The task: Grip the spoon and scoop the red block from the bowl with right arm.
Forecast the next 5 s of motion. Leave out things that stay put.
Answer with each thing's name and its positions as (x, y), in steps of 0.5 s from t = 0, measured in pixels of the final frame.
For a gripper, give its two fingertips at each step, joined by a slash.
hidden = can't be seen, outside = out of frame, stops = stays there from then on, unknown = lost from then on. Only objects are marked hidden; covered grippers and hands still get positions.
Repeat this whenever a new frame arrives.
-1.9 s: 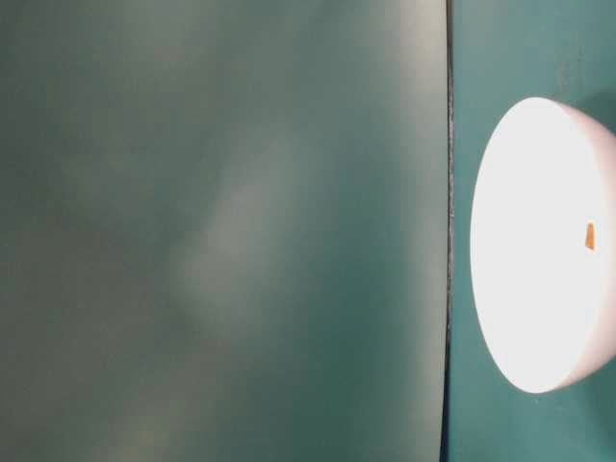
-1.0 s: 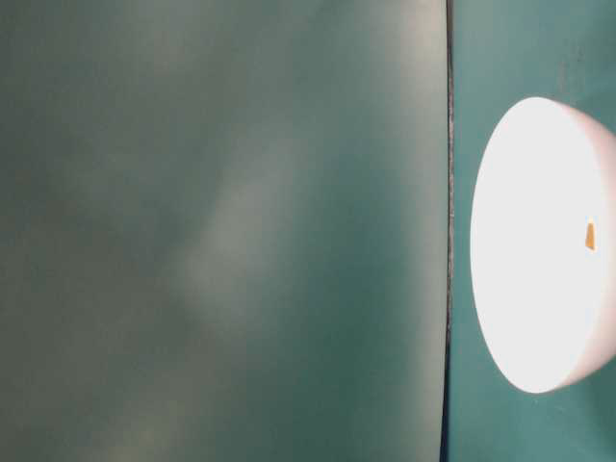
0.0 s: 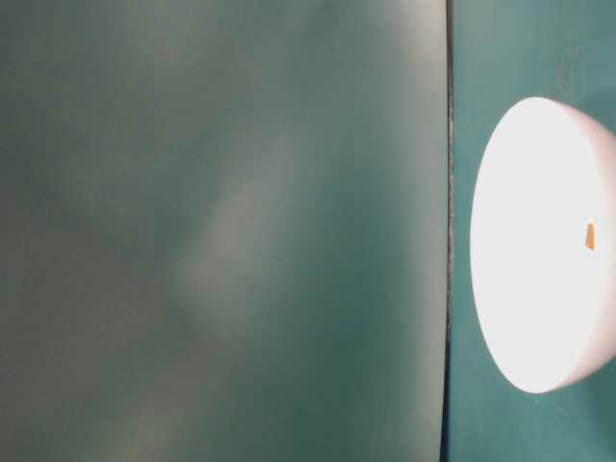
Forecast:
pink plastic spoon: hidden hidden (542, 67) (372, 111) (435, 120) (512, 141) (513, 153) (435, 147) (484, 14) hidden hidden
robot's right gripper: outside outside outside outside (348, 25)/(367, 26) (453, 101)/(457, 85) (462, 95)/(464, 78) (396, 93)/(405, 75) outside outside outside

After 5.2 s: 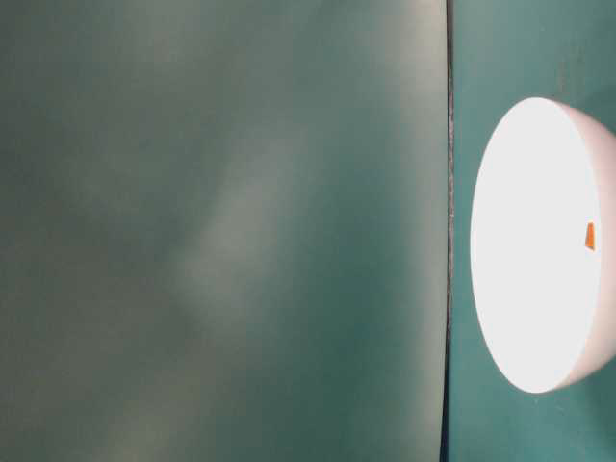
pink plastic spoon: hidden hidden hidden hidden hidden hidden hidden (582, 29) (415, 97) (408, 138) (473, 122)
robot's right gripper: outside outside outside outside outside outside outside outside outside (358, 55)/(355, 50) (407, 43)/(410, 26)

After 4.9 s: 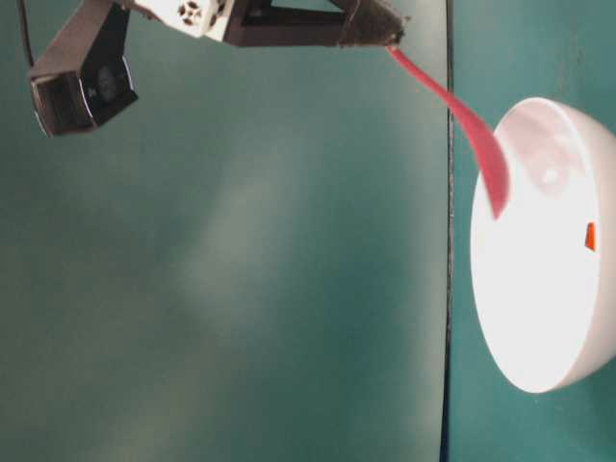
pink plastic spoon: (464, 118) (506, 133) (533, 144) (550, 147) (560, 190) (536, 225) (526, 239) (515, 249) (499, 253) (491, 248) (497, 203)
small red block: (597, 237) (597, 237) (597, 237) (596, 258) (582, 267) (551, 289) (538, 301) (526, 311) (516, 319) hidden (585, 265)
white bowl: (551, 244) (551, 244) (551, 244) (551, 244) (551, 244) (550, 246) (548, 255) (548, 257) (548, 248) stops
robot's right gripper: (403, 41)/(404, 27) (434, 78)/(431, 54) (461, 107)/(452, 79) (483, 106)/(473, 79) (486, 163)/(476, 131) (468, 194)/(462, 160) (459, 213)/(452, 179) (450, 216)/(444, 183) (420, 226)/(417, 193) (431, 215)/(427, 184) (414, 188)/(419, 153)

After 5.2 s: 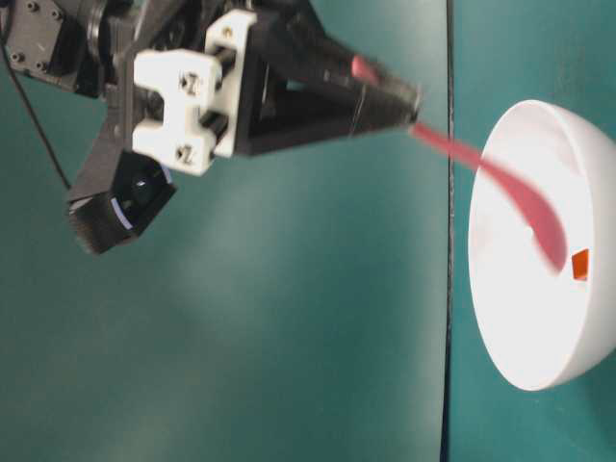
pink plastic spoon: (502, 179) (533, 157) (539, 183) (533, 218) (516, 226) (495, 226) (444, 231) (381, 240) (249, 217) (199, 183) (199, 183)
small red block: (585, 265) (585, 265) (571, 270) (546, 278) (525, 282) (505, 285) (461, 300) (391, 309) (249, 277) (200, 244) (200, 244)
white bowl: (549, 245) (549, 245) (549, 245) (548, 251) (547, 257) (546, 263) stops
robot's right gripper: (411, 135)/(419, 102) (453, 131)/(455, 97) (468, 160)/(468, 123) (473, 189)/(471, 153) (470, 188)/(463, 155) (446, 188)/(437, 158) (410, 200)/(399, 176) (348, 178)/(340, 166) (171, 116)/(193, 115) (152, 76)/(177, 82) (154, 76)/(179, 82)

